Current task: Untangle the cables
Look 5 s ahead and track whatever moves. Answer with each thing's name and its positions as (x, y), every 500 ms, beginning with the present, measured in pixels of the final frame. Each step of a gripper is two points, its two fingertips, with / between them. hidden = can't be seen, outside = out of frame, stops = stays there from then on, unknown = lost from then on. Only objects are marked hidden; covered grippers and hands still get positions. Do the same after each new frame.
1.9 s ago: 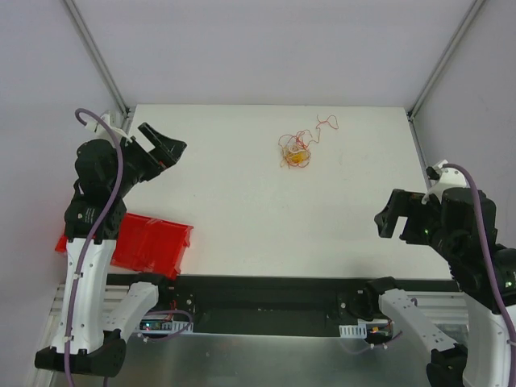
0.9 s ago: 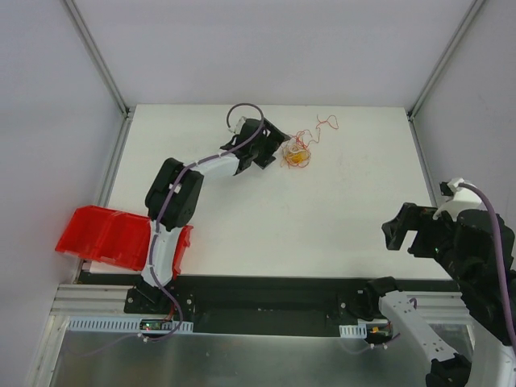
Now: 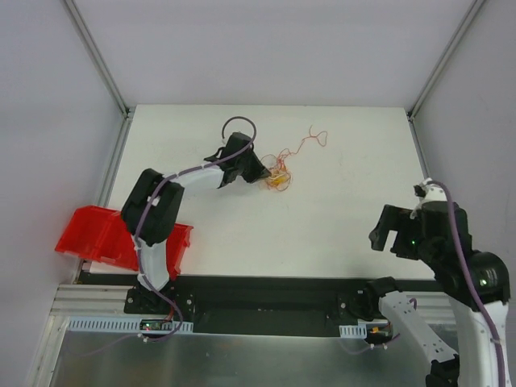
tangled cable bundle: (277, 175) (256, 217) (248, 225) (245, 225) (244, 225) (238, 222) (230, 221) (224, 219) (221, 216) stops
orange cable: (300, 150) (278, 188) (272, 196) (272, 196) (290, 178) (311, 161) (343, 148) (417, 170) (383, 169) (310, 168) (312, 202)
orange cable: (277, 172) (258, 214) (250, 223) (248, 223) (245, 223) (241, 219) (235, 218) (229, 216) (226, 212) stops
robot's left gripper: (271, 174)/(271, 173) (248, 217)/(250, 217) (246, 215)/(259, 212) (238, 212)/(261, 212) (253, 222)/(271, 219) (246, 225)/(263, 223) (236, 224)/(253, 221) (231, 220)/(248, 216) (237, 181)/(259, 177) (251, 176)/(268, 174) (257, 187)/(275, 183)
robot's right gripper: (372, 233)/(406, 239) (340, 235)/(369, 245) (297, 192)/(322, 194) (287, 174)/(287, 174) (313, 158)/(313, 158) (365, 105)/(365, 105) (423, 77)/(423, 77) (494, 89)/(494, 89) (393, 85)/(393, 85) (347, 141)/(347, 141) (337, 169)/(337, 169)

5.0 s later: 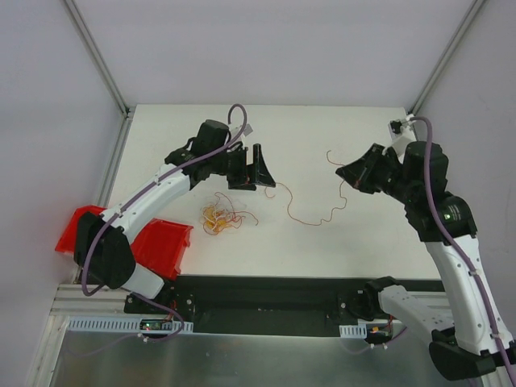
orange cable: (312, 202) (307, 198) (297, 199) (290, 199) (290, 199) (288, 200) (293, 202) (277, 188) (243, 148) (175, 120) (153, 158)
robot's left gripper: (257, 187)/(275, 183) (255, 193)/(272, 190) (246, 196)/(266, 195) (257, 185)/(281, 184) (251, 183)/(272, 191) (262, 188)/(273, 194) (270, 199)/(271, 199) (272, 165)/(273, 165) (247, 115)/(248, 115) (140, 63)/(142, 63) (137, 118)/(138, 118)
robot's right gripper: (338, 169)/(338, 169) (293, 172)/(293, 172) (265, 158)/(275, 170) (314, 203)/(331, 211) (329, 233)/(348, 239) (331, 234)/(351, 240) (330, 233)/(350, 238) (331, 226)/(352, 228) (329, 228)/(350, 231) (325, 227)/(344, 231) (321, 226)/(340, 231)

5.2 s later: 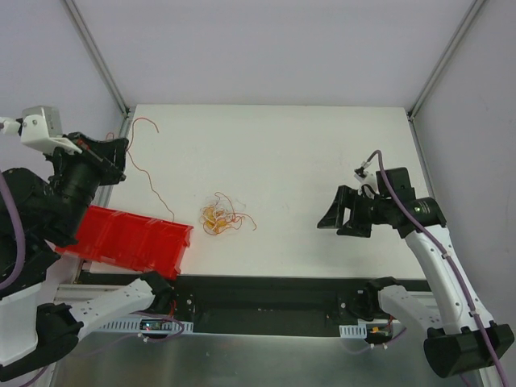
orange cable: (148, 172) (154, 211) (159, 232) (156, 238) (151, 240) (147, 240) (147, 240) (149, 242) (155, 248) stops
robot's left gripper: (126, 136)/(127, 136) (153, 184)/(154, 183) (146, 230)/(147, 229) (147, 249)/(148, 248) (145, 263)/(166, 240) (139, 235)/(161, 212) (153, 228)/(162, 212) (158, 237)/(158, 236) (173, 250)/(173, 249) (181, 245)/(182, 242) (157, 221)/(171, 197)

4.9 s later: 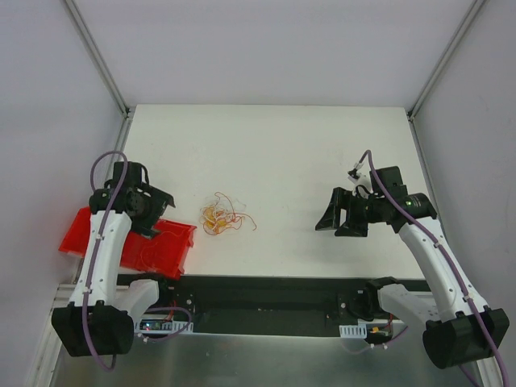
tangled cable bundle: (221, 216) (221, 216) (221, 216) (224, 216) (255, 209) (284, 202) (270, 206) (282, 208) (282, 210) (284, 211) (289, 213)
orange cable: (226, 212) (226, 212) (227, 212) (233, 210) (254, 198) (279, 180) (289, 161) (297, 131) (296, 119) (284, 116) (240, 105)
robot's left gripper: (161, 230)/(173, 207) (181, 205)/(198, 188) (217, 205)/(230, 192) (230, 193)/(231, 192) (261, 170)/(262, 169) (288, 155)/(289, 155) (320, 115)/(320, 114) (310, 58)/(310, 57) (302, 43)/(302, 42) (296, 51)/(296, 50) (231, 78)/(230, 78)
robot's right gripper: (317, 227)/(335, 233) (318, 227)/(336, 232) (321, 228)/(340, 233) (323, 229)/(343, 235) (297, 216)/(313, 224) (283, 182)/(297, 192) (280, 198)/(294, 210) (296, 202)/(311, 213) (300, 205)/(317, 204) (282, 169)/(291, 170) (326, 191)/(332, 195)

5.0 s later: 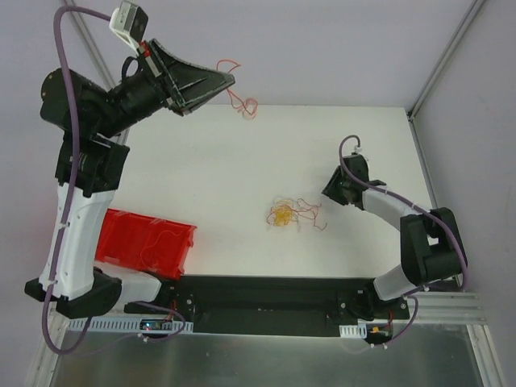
orange cable: (240, 96) (232, 216) (239, 174) (232, 220) (228, 214) (227, 212) (227, 212) (227, 212) (227, 212) (230, 213) (238, 220)
robot's left gripper: (232, 74)/(232, 73) (239, 148)/(240, 147) (245, 168)/(245, 168) (242, 194)/(243, 193) (229, 202)/(240, 194) (191, 199)/(217, 185) (201, 217)/(224, 200) (207, 222)/(226, 202) (207, 223)/(219, 209) (207, 211)/(208, 210) (224, 211)/(225, 211)
robot's right gripper: (324, 191)/(330, 195) (325, 193)/(344, 201) (328, 213)/(349, 218) (328, 228)/(348, 231) (329, 230)/(350, 233) stops

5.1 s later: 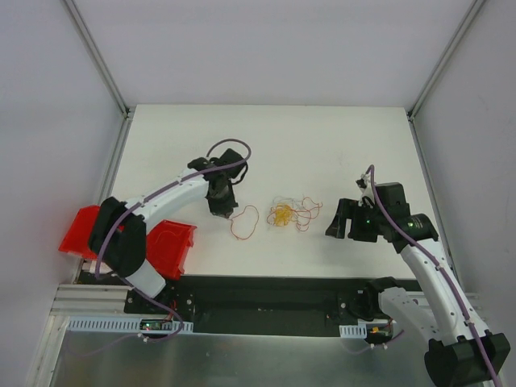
orange cable: (239, 221) (246, 232) (245, 231) (245, 231) (243, 234) (234, 211) (200, 210) (185, 219) (170, 229) (160, 239) (160, 248)
robot's left gripper: (227, 216)/(228, 216) (230, 220)/(244, 222) (219, 212)/(247, 216) (223, 217)/(243, 229) (227, 229)/(234, 235) (227, 211)/(228, 212) (179, 219)/(180, 218) (189, 227)/(189, 226) (167, 236)/(167, 235) (152, 254)/(152, 253) (153, 265)/(154, 264)

